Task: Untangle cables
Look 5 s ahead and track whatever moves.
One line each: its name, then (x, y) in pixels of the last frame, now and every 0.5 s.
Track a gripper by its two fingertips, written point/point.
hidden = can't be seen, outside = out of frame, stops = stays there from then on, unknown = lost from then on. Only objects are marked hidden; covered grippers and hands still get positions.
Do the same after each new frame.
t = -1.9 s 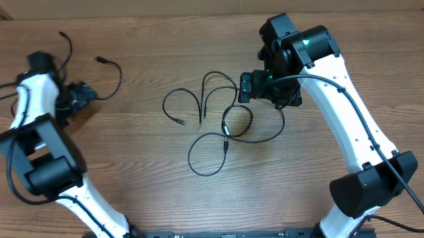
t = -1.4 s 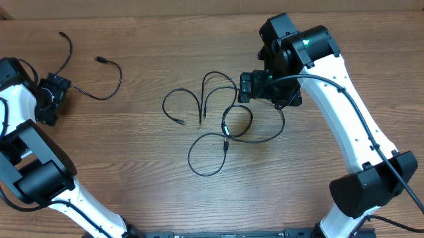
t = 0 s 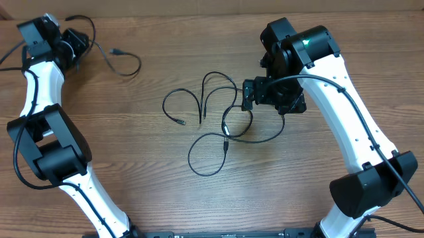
black cable with black plugs: (99, 48) (86, 57) stops
robot's left gripper: (79, 45)/(86, 38) (50, 74)/(59, 57) (46, 93)/(62, 77) (41, 94)/(59, 80) (28, 65)/(47, 50) (80, 77)/(95, 58) (172, 74)/(199, 72) (191, 66)/(218, 66) (196, 73)/(215, 71) (204, 76)/(214, 75) (209, 74)/(209, 74)
robot's right gripper: (245, 109)/(280, 111) (245, 108)/(280, 110) (245, 107)/(280, 110) (245, 108)/(280, 111) (243, 112)/(278, 115) (235, 90)/(269, 95) (308, 78)/(339, 96) (326, 79)/(356, 101) (327, 71)/(356, 93) stops

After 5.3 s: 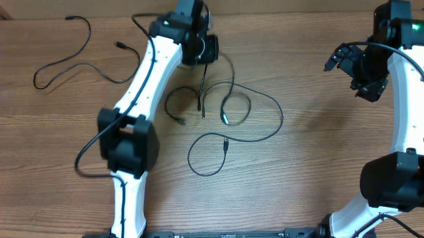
black cable with silver plugs: (211, 94) (228, 49) (196, 63) (147, 82) (116, 97) (100, 108) (82, 121) (64, 134) (62, 136) (61, 138) (59, 139)
robot's left gripper: (217, 55)/(217, 55) (223, 4)/(223, 4) (191, 15)/(191, 14) (121, 43)/(121, 43) (85, 62)/(85, 61) (64, 82)/(64, 82) (14, 106)/(14, 104) (32, 137)/(38, 123) (31, 175)/(40, 143) (24, 197)/(30, 163) (14, 194)/(16, 156)

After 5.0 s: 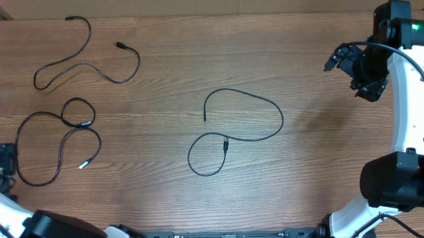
black cable with silver plugs: (59, 139) (59, 139) (59, 136) (60, 129) (61, 121) (62, 116) stops
robot's left gripper: (14, 194)/(16, 156) (38, 197)/(43, 163) (43, 193)/(52, 163) (40, 174)/(43, 166) (37, 149)/(37, 149) (26, 130)/(28, 115) (57, 125)/(62, 98) (133, 97)/(157, 84) (197, 100)/(225, 104) (233, 116)/(255, 131) (244, 127)/(261, 147)

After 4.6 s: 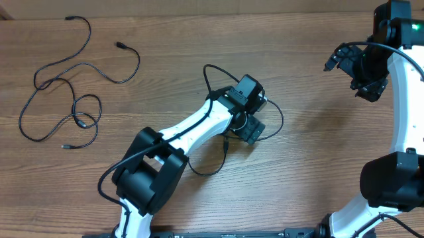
thin black USB cable: (233, 132) (233, 132) (233, 132) (231, 131) (226, 135) (223, 139) stops
robot's left gripper: (234, 120)/(256, 135) (245, 128)/(262, 149) (243, 129)/(255, 148) (249, 135)/(249, 135) (241, 144)/(241, 144) (240, 121)/(240, 121) (223, 117)/(234, 120) (228, 143)/(244, 153) (224, 144)/(236, 156) (227, 145)/(236, 156) (235, 148)/(235, 148)

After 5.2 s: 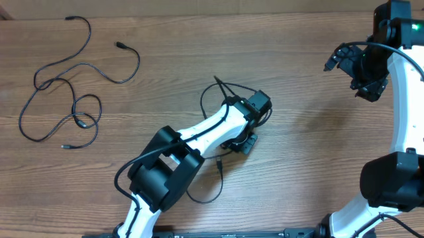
robot's left gripper: (235, 147)/(235, 147) (237, 127)/(238, 127) (220, 112)/(220, 112) (200, 109)/(212, 110) (232, 137)/(252, 150) (225, 152)/(239, 165) (229, 154)/(238, 164) (233, 155)/(233, 155) (239, 135)/(239, 135) (239, 134)/(239, 134) (246, 134)/(246, 134)
robot's right gripper: (327, 71)/(356, 93) (327, 71)/(356, 93) (327, 71)/(356, 93) (327, 71)/(356, 93) (327, 71)/(356, 93) (327, 71)/(356, 93) (327, 71)/(356, 93) (327, 71)/(356, 93) (327, 71)/(356, 93) (327, 66)/(356, 88) (298, 64)/(323, 86)

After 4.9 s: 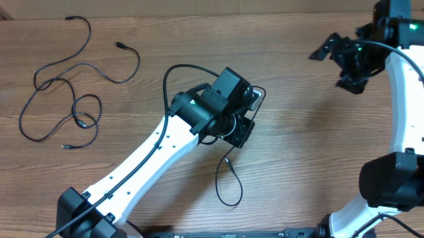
thin black USB cable: (231, 137) (230, 133) (231, 130) (228, 131) (223, 130) (219, 128) (218, 129) (214, 129) (202, 128) (184, 130) (140, 145)
robot's left gripper: (245, 133)/(245, 133) (249, 130)/(249, 130) (246, 119)/(247, 119) (247, 119)/(248, 120) (236, 111)/(256, 123) (238, 106)/(254, 117) (241, 111)/(242, 112) (242, 110)/(242, 110) (201, 97)/(201, 97) (151, 105)/(151, 105) (95, 134)/(95, 134)
robot's right gripper: (309, 60)/(334, 83) (255, 77)/(280, 98) (252, 84)/(268, 98) (254, 91)/(254, 91) (251, 90)/(251, 90) (239, 94)/(239, 94) (237, 94)/(237, 94) (234, 85)/(256, 100) (277, 74)/(305, 91) (289, 73)/(317, 90) (289, 73)/(317, 90)

